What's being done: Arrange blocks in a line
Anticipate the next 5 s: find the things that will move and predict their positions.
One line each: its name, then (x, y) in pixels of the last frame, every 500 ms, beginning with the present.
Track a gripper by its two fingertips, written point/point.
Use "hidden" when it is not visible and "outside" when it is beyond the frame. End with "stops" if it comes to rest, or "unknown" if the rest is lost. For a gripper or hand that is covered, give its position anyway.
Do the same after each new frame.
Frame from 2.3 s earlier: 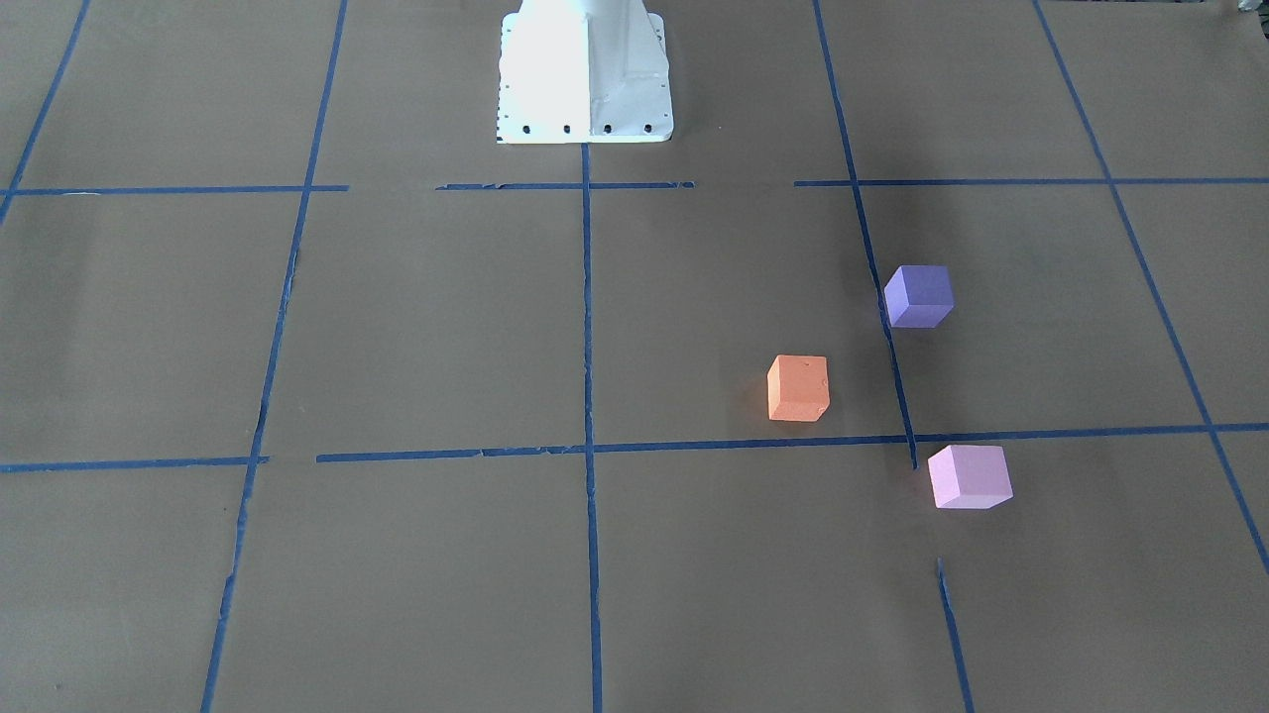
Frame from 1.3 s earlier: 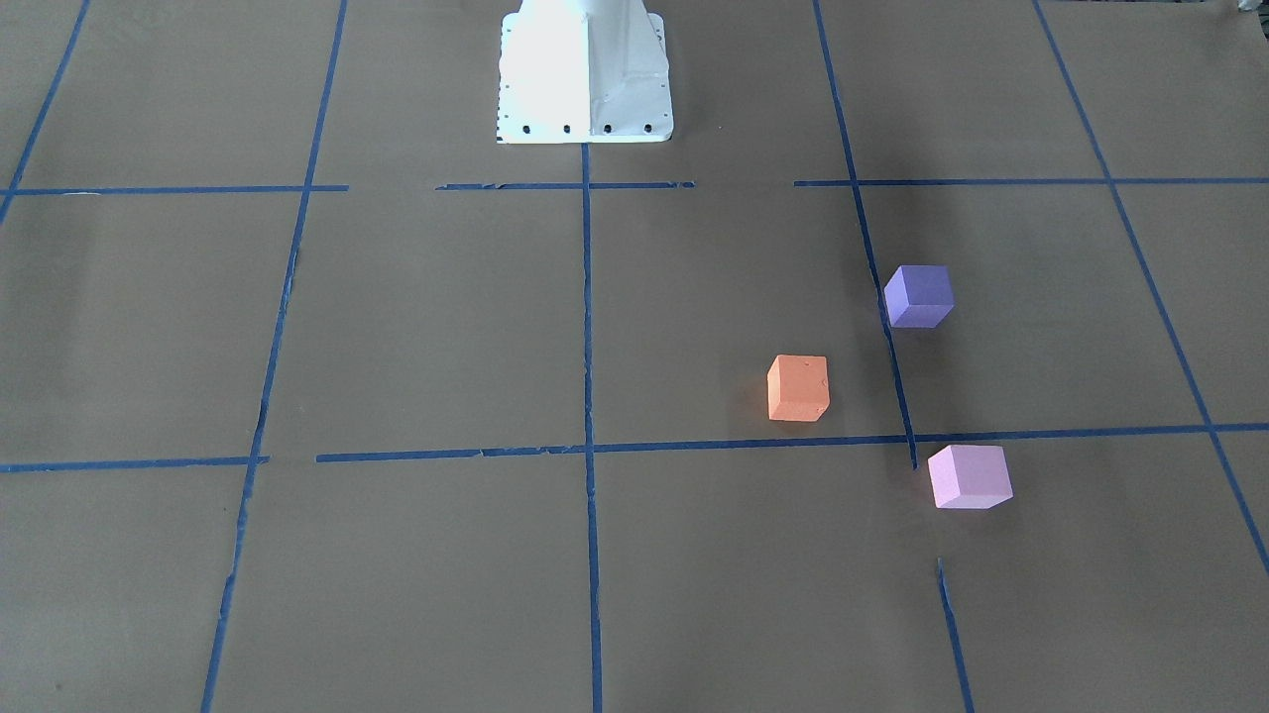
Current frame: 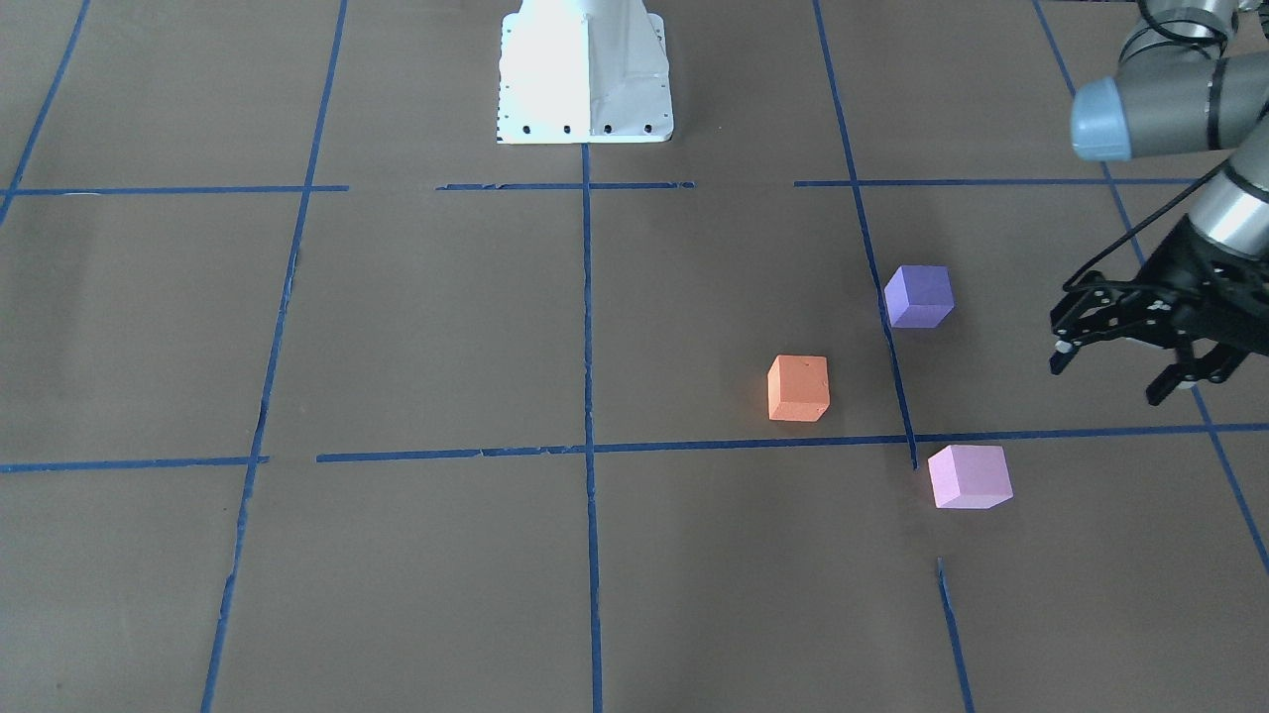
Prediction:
orange block: (797, 388) (797, 388) (797, 388) (797, 388) (797, 388) (797, 388) (801, 392) (805, 396) (879, 396) (905, 387) (927, 378)
robot's left gripper: (1148, 399)/(1057, 370) (894, 397)/(817, 370) (850, 391)/(779, 369) (848, 391)/(776, 375) (849, 402)/(778, 388) (841, 402)/(771, 388) (830, 398)/(764, 384) (825, 403)/(783, 395) (896, 403)/(853, 397) (963, 389)/(921, 384) (962, 377)/(922, 372)

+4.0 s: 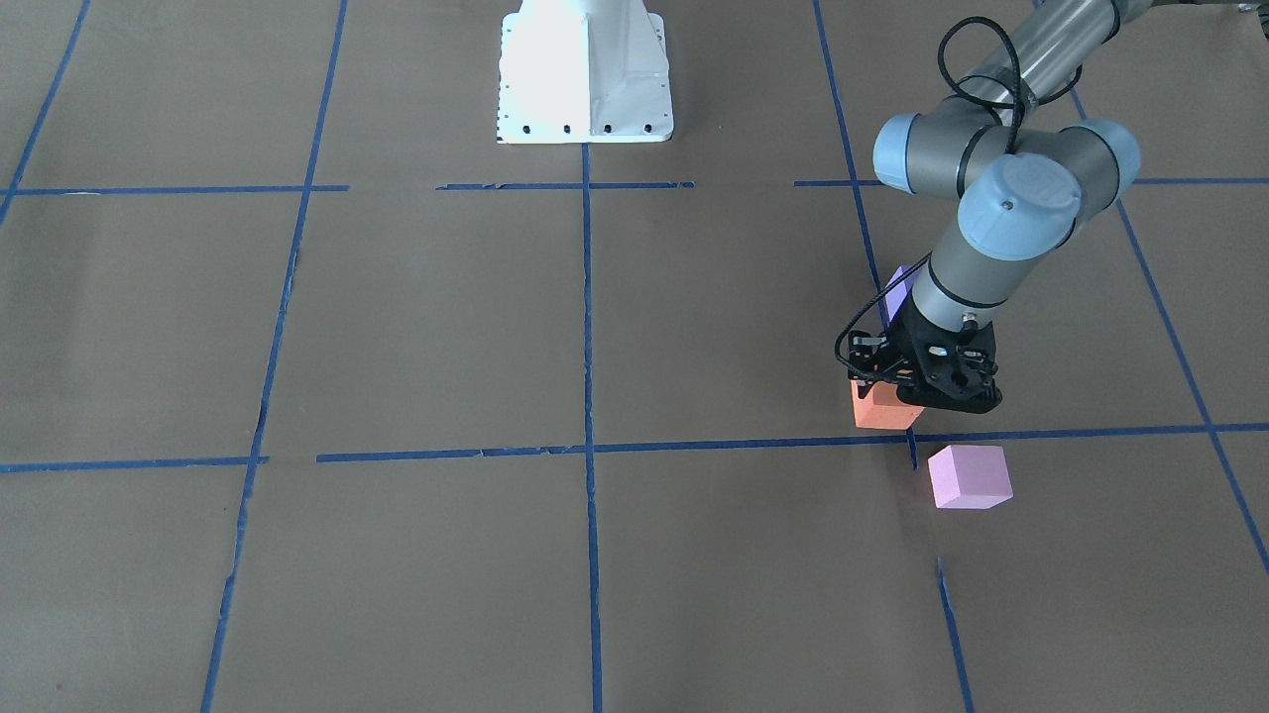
orange block: (884, 396) (906, 387) (929, 377) (943, 371) stops
robot's left gripper: (902, 402)/(859, 396) (966, 388)/(923, 383) (962, 377)/(922, 372) (963, 378)/(923, 374) (961, 382)/(922, 378) (958, 382)/(919, 378) (971, 383)/(911, 376) (988, 388)/(920, 381) (1053, 383)/(977, 379) (1169, 388)/(1087, 382) outside/(1259, 369)

